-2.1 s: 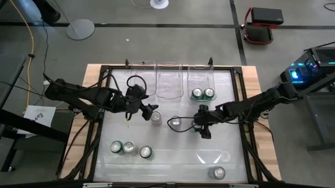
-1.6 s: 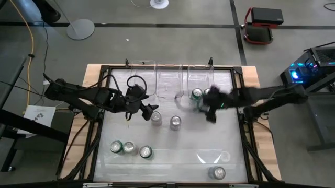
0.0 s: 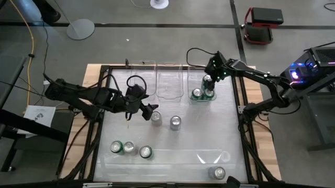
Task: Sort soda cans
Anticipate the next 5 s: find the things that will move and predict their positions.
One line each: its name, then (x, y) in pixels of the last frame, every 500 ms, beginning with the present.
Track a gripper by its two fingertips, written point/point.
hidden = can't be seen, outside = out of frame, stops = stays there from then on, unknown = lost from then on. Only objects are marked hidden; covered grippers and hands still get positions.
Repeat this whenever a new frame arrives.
robot's left gripper: (149, 96)/(158, 105) (149, 96)/(158, 105) (149, 96)/(158, 105) (149, 96)/(158, 105) (149, 95)/(158, 104) (147, 122)/(146, 136) (145, 148)/(142, 162) (146, 154)/(139, 168) (151, 147)/(147, 161) (149, 145)/(146, 159) (147, 144)/(145, 156)
robot's right gripper: (204, 85)/(208, 78) (205, 87)/(209, 80) (204, 87)/(209, 79) (206, 82)/(212, 74) (211, 86)/(215, 78) (211, 93)/(216, 85) (200, 101)/(205, 91) (197, 104)/(201, 95) (197, 104)/(201, 95) (197, 104)/(202, 95) (200, 104)/(205, 96)

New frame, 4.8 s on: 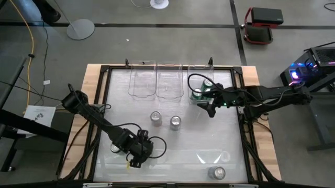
green soda can: hidden (159, 134) (192, 80) (192, 82) (193, 83) stops
robot's left gripper: (148, 145)/(146, 157) (158, 125)/(157, 137) (186, 72)/(189, 83) (191, 67)/(193, 76) (194, 76)/(195, 85) (194, 80)/(193, 89) (194, 81)/(193, 90) (194, 81)/(193, 91) (194, 82)/(193, 91) (196, 81)/(195, 92) (199, 79)/(198, 90)
robot's right gripper: (197, 104)/(202, 95) (211, 100)/(215, 94) (220, 95)/(227, 90) (220, 93)/(228, 91) (217, 94)/(225, 93) stops

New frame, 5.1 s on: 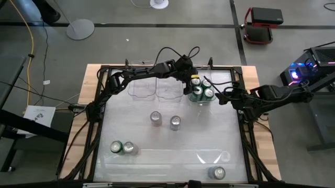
green soda can: (117, 147) (117, 147) (117, 147) (117, 147) (117, 147) (117, 147) hidden hidden hidden hidden (171, 120)
silver and orange soda can: (130, 148) (130, 148) (130, 148) (130, 148) (130, 148) (130, 148) (130, 148) (130, 148) (130, 148) (130, 147) (147, 152)
robot's left gripper: (199, 78)/(198, 89) (197, 77)/(197, 88) (198, 75)/(198, 86) (197, 71)/(199, 82) (197, 77)/(202, 89) (167, 117)/(172, 129) (124, 142)/(127, 157) (114, 141)/(117, 154) (117, 141)/(120, 153) (110, 138)/(115, 148) (151, 113)/(157, 122)
robot's right gripper: (215, 94)/(224, 92) (216, 94)/(225, 92) (217, 94)/(226, 92) (215, 94)/(224, 91) (220, 94)/(225, 88) (219, 101)/(223, 92) (217, 97)/(220, 87) (217, 94)/(221, 86) (217, 94)/(221, 86) (224, 90)/(227, 82) (237, 90)/(240, 81)

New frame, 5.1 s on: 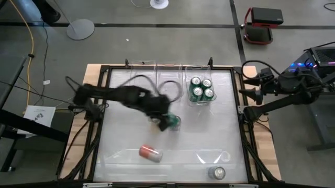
green soda can: (171, 120) (196, 118) (197, 125) (196, 127) (195, 128) (195, 128) (195, 128) (195, 127) (195, 93) (203, 64) (204, 71)
silver and orange soda can: (151, 154) (154, 149) (156, 143) (159, 137) (160, 133) stops
robot's left gripper: (163, 112)/(168, 122) (190, 110)/(193, 121) (192, 117)/(196, 127) (193, 117)/(197, 128) (194, 115)/(199, 125) (175, 104)/(182, 115) (161, 104)/(170, 114) (161, 103)/(170, 114) (157, 99)/(166, 110) (135, 82)/(145, 91) (131, 66)/(142, 76)
robot's right gripper: (237, 91)/(241, 82) (238, 91)/(242, 83) (238, 91)/(242, 83) (238, 91)/(242, 83) (230, 98)/(234, 89) (203, 128)/(200, 116) (194, 133)/(192, 122) (192, 132)/(191, 122) (194, 92)/(197, 82) (199, 63)/(205, 57) (200, 70)/(206, 66)

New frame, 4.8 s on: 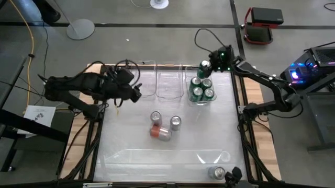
green soda can: (204, 69) (205, 75) (204, 75) (203, 75) stops
robot's left gripper: (131, 73)/(141, 83) (131, 59)/(142, 68) (130, 57)/(141, 66) (134, 60)/(143, 71) (143, 69)/(149, 82) (153, 112)/(154, 125) (165, 134)/(164, 146) (168, 132)/(165, 143) (164, 130)/(163, 141) (163, 132)/(161, 142) (163, 138)/(161, 147)
robot's right gripper: (199, 67)/(205, 62) (201, 75)/(207, 71) (201, 75)/(208, 70) (203, 65)/(211, 59) (194, 82)/(201, 74) (193, 125)/(197, 114) (197, 130)/(201, 119) (199, 134)/(203, 123) stops

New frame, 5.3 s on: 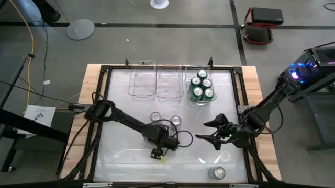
silver and orange soda can: (153, 138) (153, 139) (170, 139) (192, 137) (199, 137) (200, 137) (200, 139) (201, 141) (202, 142) (198, 140) (194, 138)
robot's left gripper: (163, 139)/(160, 151) (161, 138)/(157, 148) (166, 131)/(168, 142) (195, 132)/(199, 143) (203, 133)/(205, 144) (204, 130)/(207, 141) (206, 135)/(207, 147) (206, 136)/(207, 148) (209, 135)/(208, 149) (188, 126)/(189, 140) (162, 119)/(168, 133)
robot's right gripper: (200, 136)/(203, 125) (202, 138)/(205, 127) (203, 137)/(205, 127) (206, 133)/(208, 123) (206, 136)/(210, 126) (205, 139)/(210, 129) (209, 144)/(211, 132) (209, 146)/(210, 133) (209, 146)/(209, 133) (201, 149)/(201, 135) (199, 148)/(198, 137)

